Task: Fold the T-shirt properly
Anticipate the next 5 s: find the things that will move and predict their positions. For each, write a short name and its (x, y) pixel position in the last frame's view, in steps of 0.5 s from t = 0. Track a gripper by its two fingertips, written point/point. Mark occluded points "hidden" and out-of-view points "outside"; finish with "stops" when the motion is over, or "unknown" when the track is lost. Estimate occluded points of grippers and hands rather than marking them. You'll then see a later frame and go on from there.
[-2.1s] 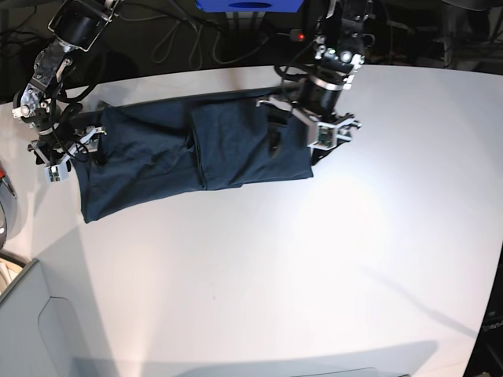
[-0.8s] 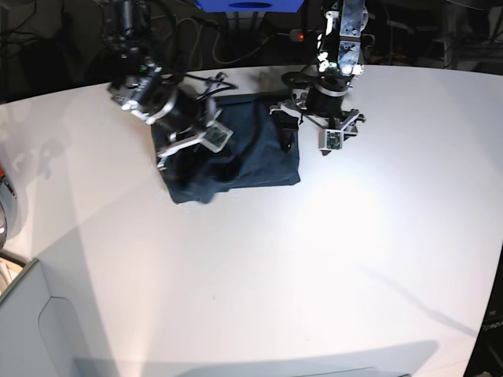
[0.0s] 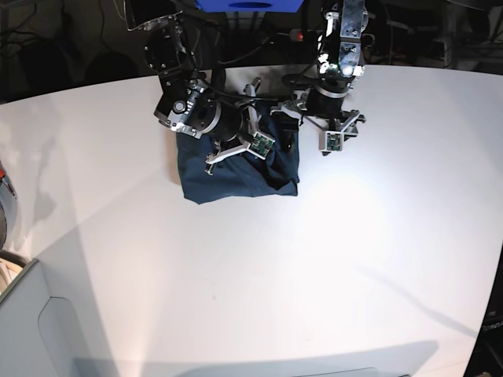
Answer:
dark navy T-shirt: (238, 150) (239, 150) (239, 149) (240, 149) (240, 149) (242, 147) (245, 142) stops
robot's left gripper: (332, 155)/(301, 153) (351, 153)/(317, 153) (298, 136)/(262, 129) (258, 146)/(223, 135) (251, 140)/(231, 133) (246, 137)/(244, 136) (269, 121)/(266, 120) (318, 132)/(291, 125) (415, 127)/(391, 131) (420, 128)/(397, 133) (421, 127)/(397, 132)
robot's right gripper: (262, 150)/(260, 153) (266, 156)/(247, 181) (201, 169)/(175, 191) (197, 168)/(171, 190) (177, 172)/(150, 192) (178, 171)/(151, 191) (179, 171)/(152, 191) (207, 152)/(181, 176) (267, 102)/(249, 129) (283, 93)/(268, 122) (285, 123)/(269, 152)

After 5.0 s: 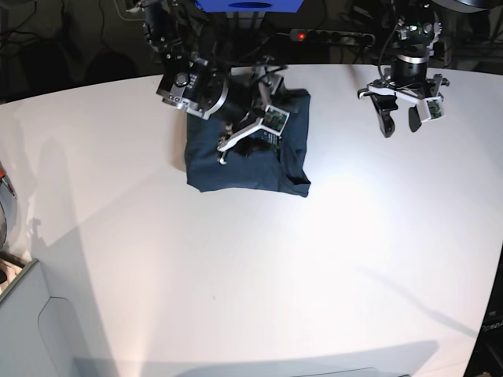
dark navy T-shirt: (247, 140) (247, 140) (247, 138) (247, 137) (247, 137) (247, 138) (247, 138) (240, 140) (214, 141) (183, 147) (180, 147)
robot's left gripper: (421, 127)/(397, 132) (421, 128)/(397, 133) (421, 127)/(397, 132) (357, 134)/(326, 134) (323, 146)/(292, 145) (321, 146)/(292, 146) (316, 151)/(292, 153) (300, 158)/(296, 158) (245, 195)/(241, 192) (188, 203)/(186, 198) (186, 213)/(182, 199)
robot's right gripper: (285, 123)/(269, 152) (281, 94)/(268, 121) (304, 111)/(291, 140) (230, 167)/(203, 193) (216, 170)/(188, 195) (212, 169)/(184, 195) (185, 177)/(156, 200) (138, 205)/(103, 222) (108, 202)/(73, 214) (88, 185)/(53, 193) (89, 177)/(54, 184)

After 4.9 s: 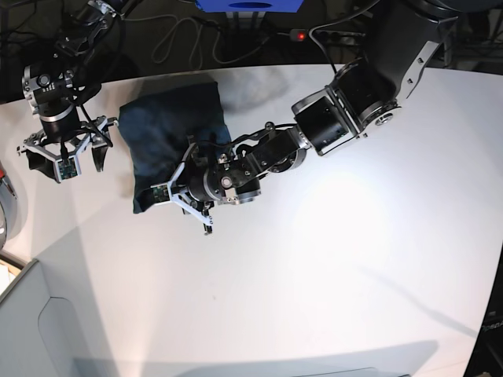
dark navy T-shirt: (178, 145) (184, 154) (186, 155) (189, 154) (191, 154) stops
robot's left gripper: (183, 209)/(181, 197) (194, 252)/(187, 236) (347, 266)/(332, 257) (419, 195)/(404, 193) (413, 168)/(398, 165) (431, 148)/(416, 147) (422, 101)/(410, 99) (397, 40)/(397, 40) (331, 1)/(331, 1) (343, 13)/(343, 13) (340, 17)/(340, 17)
robot's right gripper: (89, 177)/(54, 184) (93, 175)/(57, 181) (107, 161)/(106, 161) (122, 143)/(121, 143) (120, 153)/(119, 154) (195, 132)/(194, 132) (177, 129)/(176, 130) (126, 60)/(124, 60) (144, 29)/(143, 29) (168, 21)/(167, 21) (137, 18)/(136, 18)

